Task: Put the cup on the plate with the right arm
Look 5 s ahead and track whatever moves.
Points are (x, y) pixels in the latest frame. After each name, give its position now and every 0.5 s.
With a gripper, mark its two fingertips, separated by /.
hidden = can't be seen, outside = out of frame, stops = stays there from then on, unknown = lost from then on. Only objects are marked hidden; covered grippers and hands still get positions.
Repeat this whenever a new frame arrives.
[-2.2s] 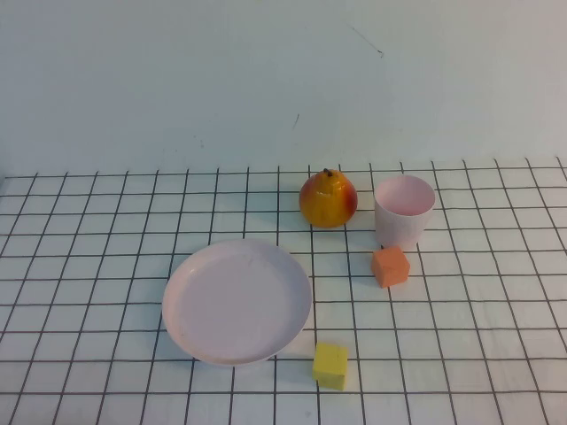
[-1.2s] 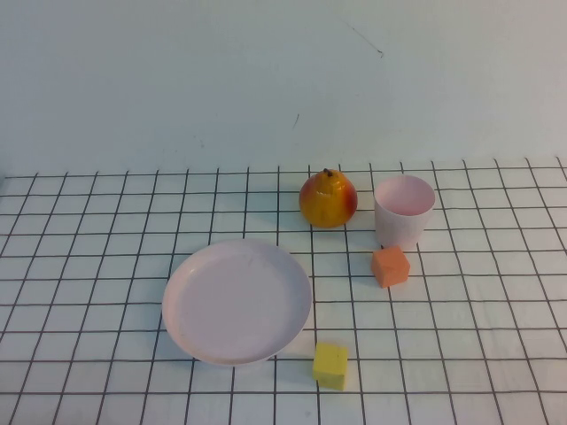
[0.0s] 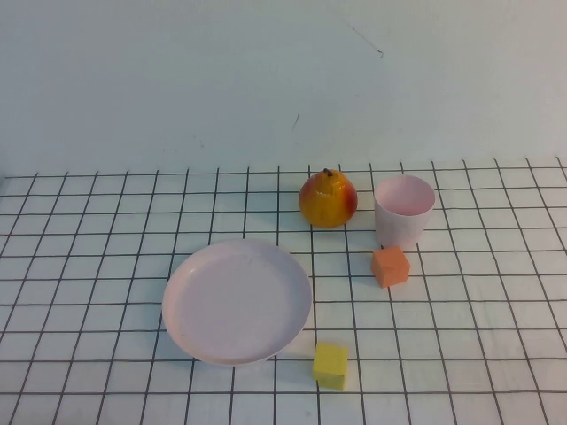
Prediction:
pink cup: (404, 212) (404, 212) (404, 212) (404, 212) (404, 212) (404, 212) (404, 212) (380, 209) (340, 205) (299, 200) (254, 258)
robot's right gripper: outside outside outside outside outside outside (450, 156)/(452, 154) (416, 193)/(430, 179) (414, 186)/(416, 185) (307, 182)/(308, 181) (252, 254)/(253, 252)

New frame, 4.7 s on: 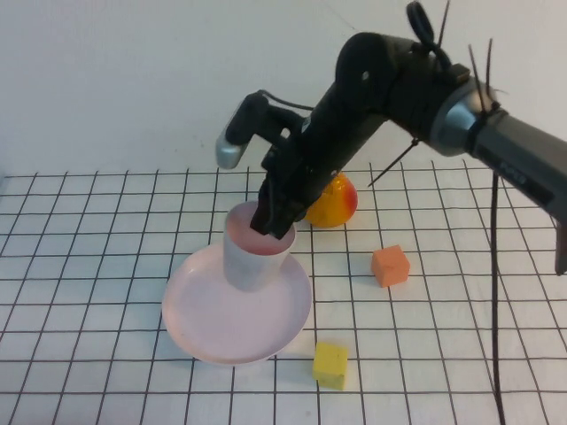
pink cup: (258, 246) (251, 266) (245, 277) stops
robot's right gripper: (260, 224)/(261, 222) (251, 260)/(251, 258) (247, 261)/(249, 254) (261, 245)/(265, 231) (355, 92)/(357, 80) outside outside outside outside outside outside

